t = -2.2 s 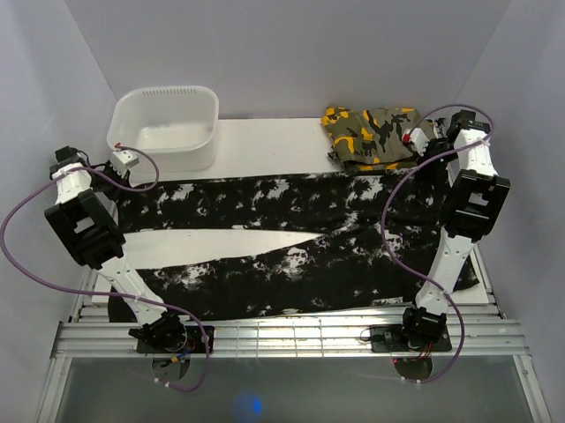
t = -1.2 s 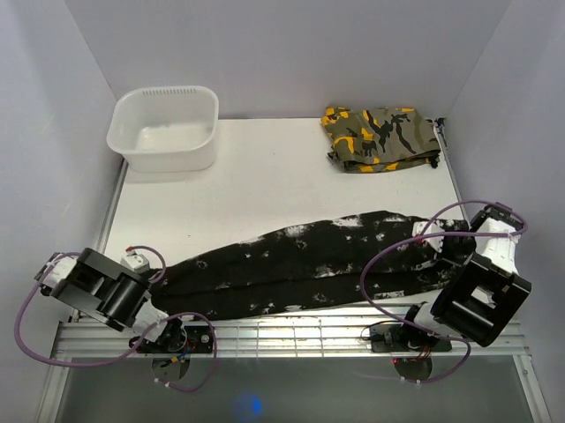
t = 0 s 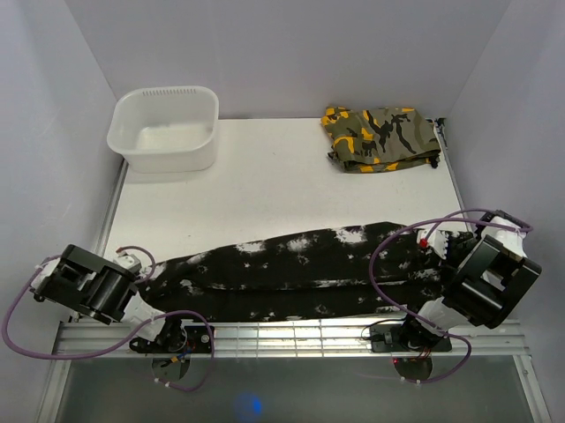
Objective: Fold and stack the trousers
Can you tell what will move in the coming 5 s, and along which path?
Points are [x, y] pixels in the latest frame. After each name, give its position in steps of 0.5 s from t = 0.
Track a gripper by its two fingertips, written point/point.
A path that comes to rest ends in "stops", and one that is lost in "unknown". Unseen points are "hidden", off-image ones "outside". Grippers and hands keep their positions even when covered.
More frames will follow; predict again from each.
black and white trousers: [318, 277] [312, 266] [304, 254] [297, 242] [313, 259] stops
robot's left gripper: [135, 306]/[135, 306] [137, 307]/[137, 307] [122, 241]/[122, 241] [109, 185]/[109, 185] [115, 269]/[132, 283] [89, 237]/[113, 251] [124, 258]/[131, 259] [112, 257]/[137, 262] [144, 275]/[149, 277] [123, 234]/[139, 245] [116, 233]/[125, 233]
robot's right gripper: [447, 274]/[447, 273] [441, 264]/[441, 263] [432, 249]/[433, 248] [437, 210]/[437, 208] [435, 272]/[435, 271] [450, 243]/[456, 222] [383, 250]/[384, 242] [392, 242]/[397, 232] [395, 255]/[398, 250] [371, 239]/[372, 234] [313, 267]/[312, 261]

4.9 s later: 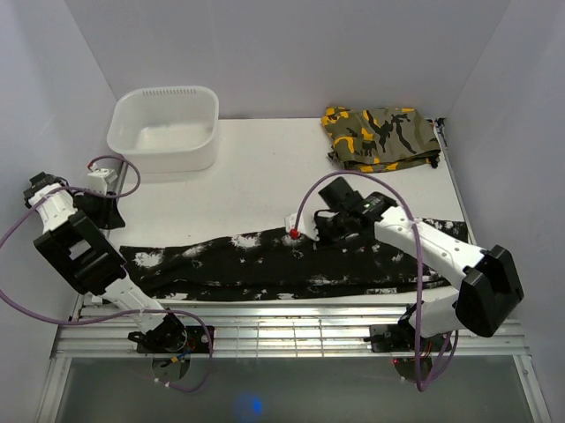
robot's left gripper: [117, 222]/[126, 224] [113, 239]/[121, 239] [118, 247]/[124, 247] [119, 247]/[127, 247] [119, 243]/[129, 243] [130, 251]/[135, 251] [127, 250]/[127, 250] [120, 249]/[129, 249] [102, 223]/[121, 223] [129, 244]/[142, 242] [127, 252]/[139, 249]
robot's right gripper: [320, 248]/[319, 242] [320, 274]/[319, 266] [380, 226]/[384, 219] [426, 236]/[430, 232] [429, 235]/[432, 232] [432, 235]/[435, 231] [437, 234]/[439, 231] [436, 235]/[441, 230] [398, 218]/[405, 206] [302, 269]/[302, 260] [299, 280]/[298, 272]

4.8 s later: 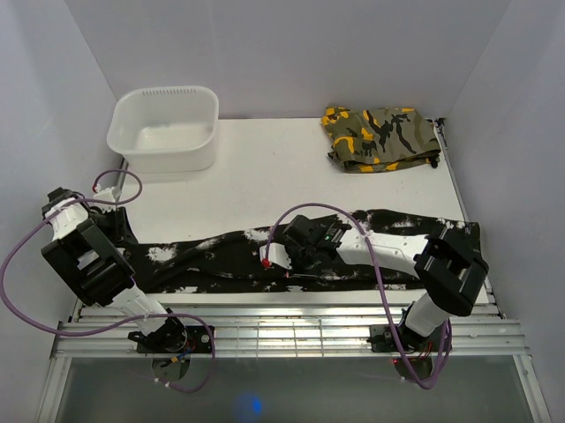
robot's left gripper: [126, 245]/[139, 243] [124, 252]/[137, 250] [127, 254]/[132, 253] [127, 246]/[127, 246] [121, 246]/[136, 244] [138, 244]/[153, 243] [153, 268]/[167, 264] [144, 264]/[159, 260] [141, 268]/[157, 263] [140, 274]/[156, 267] [140, 274]/[155, 267]
robot's right gripper: [299, 277]/[298, 270] [298, 279]/[297, 272] [298, 279]/[297, 272] [298, 279]/[297, 273] [297, 279]/[297, 272] [272, 288]/[271, 275] [271, 282]/[271, 273] [268, 280]/[269, 266] [276, 279]/[276, 274] [273, 278]/[273, 275] [277, 283]/[276, 276]

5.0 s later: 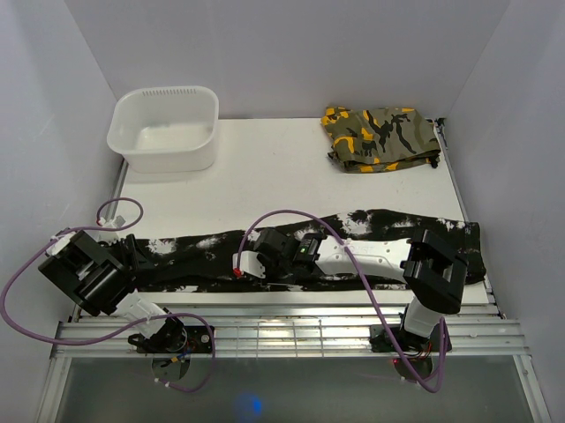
black and white trousers: [318, 255] [318, 255] [318, 256] [318, 257] [311, 252] [305, 249] [305, 249] [304, 248] [302, 248] stops
robot's left gripper: [140, 274]/[155, 267] [139, 274]/[155, 267] [139, 274]/[154, 265] [138, 274]/[153, 265] [101, 245]/[121, 240] [161, 242]/[176, 241] [160, 254]/[175, 251] [156, 253]/[172, 251] [155, 254]/[170, 251] [151, 255]/[168, 253] [195, 194]/[211, 209]
robot's right gripper: [276, 283]/[276, 277] [281, 281]/[281, 280] [282, 284]/[281, 283] [283, 292]/[283, 291] [282, 268]/[286, 241] [356, 271]/[359, 260] [383, 274]/[384, 270] [383, 281]/[386, 262] [382, 268]/[383, 267] [382, 286]/[383, 275] [351, 215]/[356, 201]

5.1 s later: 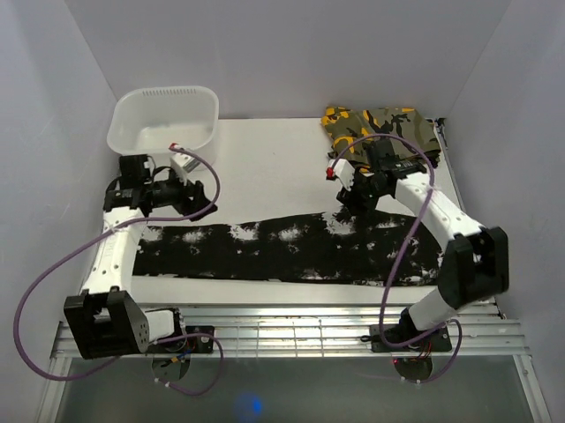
robot's left gripper: [201, 192]/[217, 207] [258, 194]/[271, 200] [285, 191]/[297, 197] [299, 200]/[312, 205] [293, 187]/[311, 193] [295, 183]/[312, 185] [313, 214]/[330, 216] [323, 215]/[338, 215] [335, 234]/[350, 233] [334, 216]/[349, 214] [270, 170]/[290, 171]
robot's right gripper: [351, 214]/[356, 200] [353, 215]/[353, 213] [355, 226]/[355, 226] [348, 206]/[360, 186] [355, 216]/[359, 210] [357, 220]/[357, 219] [356, 232]/[357, 230] [358, 223]/[359, 222] [353, 216]/[353, 215] [366, 239]/[371, 216] [401, 222]/[416, 202]

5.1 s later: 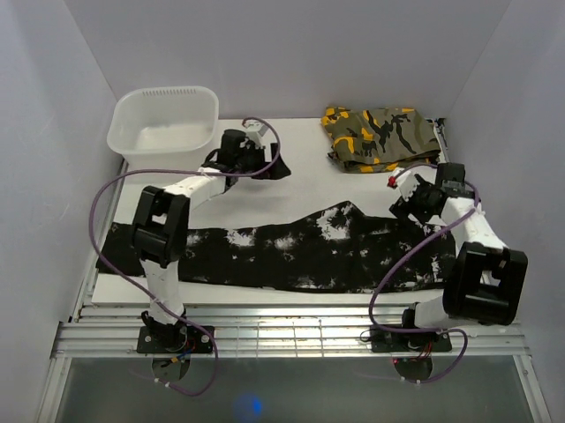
black and white trousers: [295, 254] [295, 254] [308, 250] [320, 248] [320, 248] [307, 246] [270, 242] [283, 242] [290, 243] stops
robot's left gripper: [270, 170]/[290, 171] [178, 222]/[193, 218] [157, 232]/[176, 224] [108, 246]/[133, 238] [135, 257]/[151, 252] [125, 239]/[125, 239] [159, 202]/[159, 202] [248, 224]/[248, 224] [248, 238]/[268, 240] [224, 224]/[244, 226] [215, 247]/[230, 244]
robot's right gripper: [400, 222]/[416, 202] [394, 248]/[403, 244] [405, 245]/[420, 241] [417, 246]/[439, 236] [426, 249]/[447, 237] [424, 256]/[445, 244] [415, 254]/[433, 245] [410, 257]/[428, 249] [410, 260]/[429, 252] [406, 259]/[423, 252] [394, 269]/[406, 266]

